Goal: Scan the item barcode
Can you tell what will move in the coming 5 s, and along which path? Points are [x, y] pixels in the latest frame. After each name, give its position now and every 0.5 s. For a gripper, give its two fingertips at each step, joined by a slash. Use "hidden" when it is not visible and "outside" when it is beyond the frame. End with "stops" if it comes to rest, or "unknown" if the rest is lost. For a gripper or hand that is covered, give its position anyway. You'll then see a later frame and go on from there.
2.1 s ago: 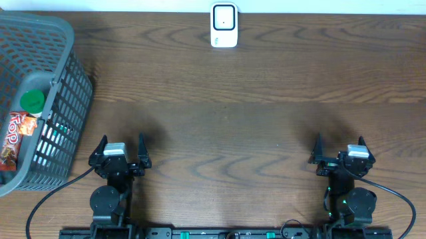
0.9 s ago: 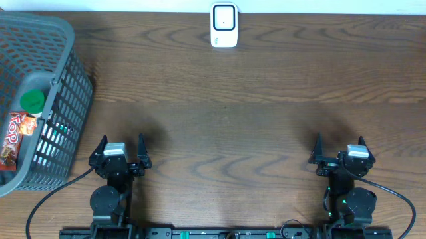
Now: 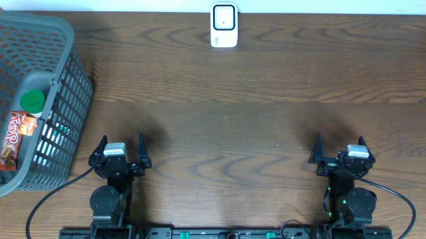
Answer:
robot's left gripper: [107, 138]/[139, 135] [107, 138]/[139, 135] [106, 137]/[139, 135] [133, 134]/[163, 141] [130, 113]/[162, 118] [129, 97]/[164, 100] [49, 80]/[97, 64] outside/[26, 59] outside/[1, 60] [7, 103]/[30, 74] [22, 110]/[42, 85]

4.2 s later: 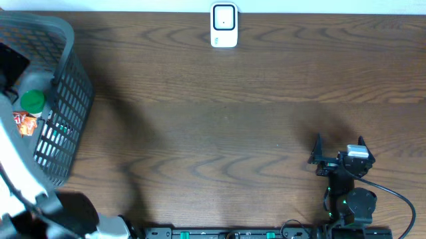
small jar with green lid: [33, 104] [33, 104] [33, 104] [33, 104] [33, 104] [33, 104] [33, 104] [22, 96] [41, 69] [86, 47] [189, 65]
robot's left gripper: outside/[15, 64] [11, 105]/[33, 78] [25, 113]/[45, 88] [33, 118]/[52, 94] [32, 116]/[50, 94] [34, 115]/[48, 98] [36, 119]/[50, 102] [15, 105]/[30, 86] outside/[1, 58] [75, 46]/[91, 25] [180, 65]/[202, 55]

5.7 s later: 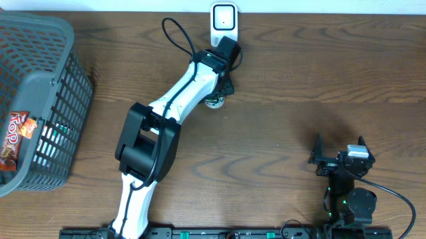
small jar with green lid: [214, 97] [210, 102] [207, 103] stops
robot's left gripper: [203, 95]/[222, 89] [199, 107]/[213, 91] [192, 111]/[206, 91] [145, 59]/[177, 36] outside [10, 128]/[26, 99] [28, 139]/[45, 115] [31, 141]/[47, 116] [34, 138]/[45, 121] [8, 132]/[21, 108] [15, 138]/[34, 112]

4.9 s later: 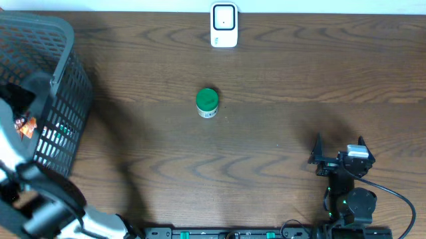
small orange packet: [28, 128] hidden hidden hidden hidden hidden [208, 71] [217, 82] [231, 99] [245, 116] [250, 123]
robot's left gripper: [5, 133]/[24, 105] [25, 142]/[43, 117] [32, 138]/[44, 123] [33, 139]/[43, 126] outside/[8, 101] [24, 80]/[31, 62] [156, 67]/[172, 58] [241, 100]/[258, 100] [254, 127]/[267, 137] [244, 114]/[261, 124] [232, 110]/[260, 116]

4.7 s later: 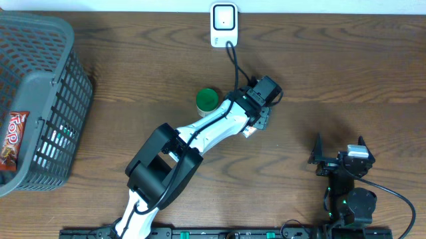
robot's left gripper: [239, 110]/[262, 116] [221, 86]/[255, 92] [9, 71]/[42, 39] outside [27, 162]/[30, 130] [44, 157]/[35, 128] [53, 158]/[36, 134] [50, 153]/[33, 128] [58, 158]/[43, 135] [66, 155]/[51, 133] [62, 157]/[49, 138]

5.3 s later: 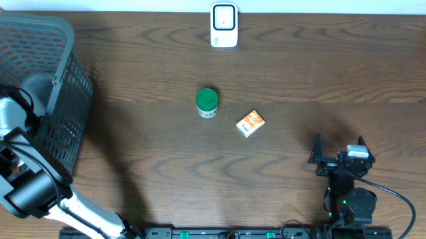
white and green box: [52, 141] [52, 141] [52, 141] [55, 137] [55, 127] [31, 105] [14, 96] [33, 82] [104, 70] [183, 79] [222, 104]
robot's left gripper: [61, 159]/[48, 140] [57, 155]/[48, 142] [61, 151]/[53, 140] [64, 147]/[57, 135] [57, 134]/[48, 121] [26, 118]/[13, 102] [3, 114]/outside [23, 98]/[6, 79] [93, 75]/[86, 54] [171, 84]/[176, 65] [208, 105]/[217, 90]

